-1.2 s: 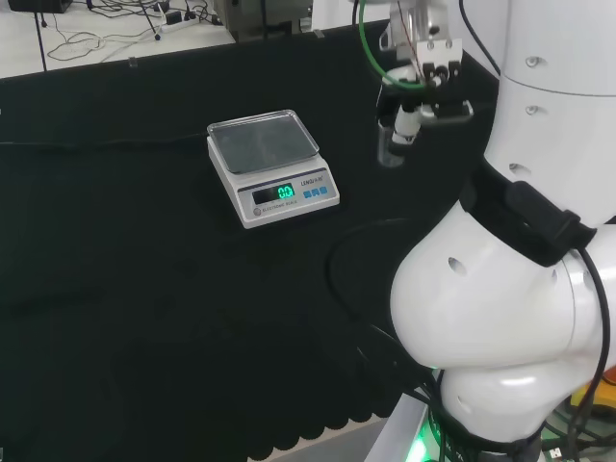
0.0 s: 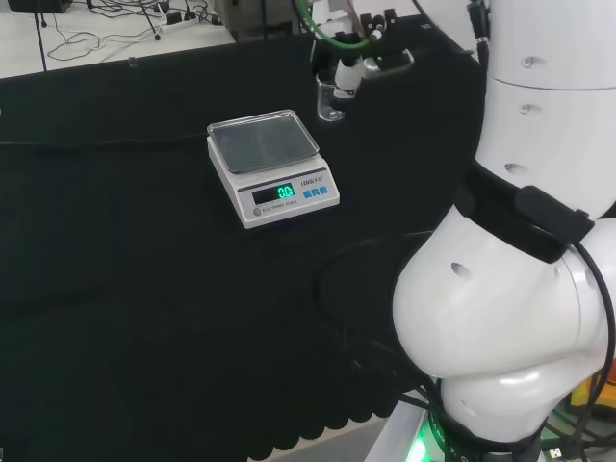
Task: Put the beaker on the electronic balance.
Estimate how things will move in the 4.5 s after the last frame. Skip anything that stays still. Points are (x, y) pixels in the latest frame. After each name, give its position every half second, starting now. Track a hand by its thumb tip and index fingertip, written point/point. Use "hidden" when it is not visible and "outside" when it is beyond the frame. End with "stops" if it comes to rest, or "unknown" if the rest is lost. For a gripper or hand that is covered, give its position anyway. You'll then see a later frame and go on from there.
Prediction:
clear glass beaker: (331, 97) (300, 96) (281, 108) (274, 124) (273, 130) (268, 132) (260, 133) stops
five-fingered robot hand: (340, 104)/(317, 76) (310, 104)/(285, 79) (292, 116)/(266, 96) (284, 133)/(259, 114) (282, 138)/(257, 120) (276, 138)/(252, 116) (266, 134)/(241, 103) (264, 120)/(237, 85) (276, 78)/(253, 50) (291, 45)/(273, 23)

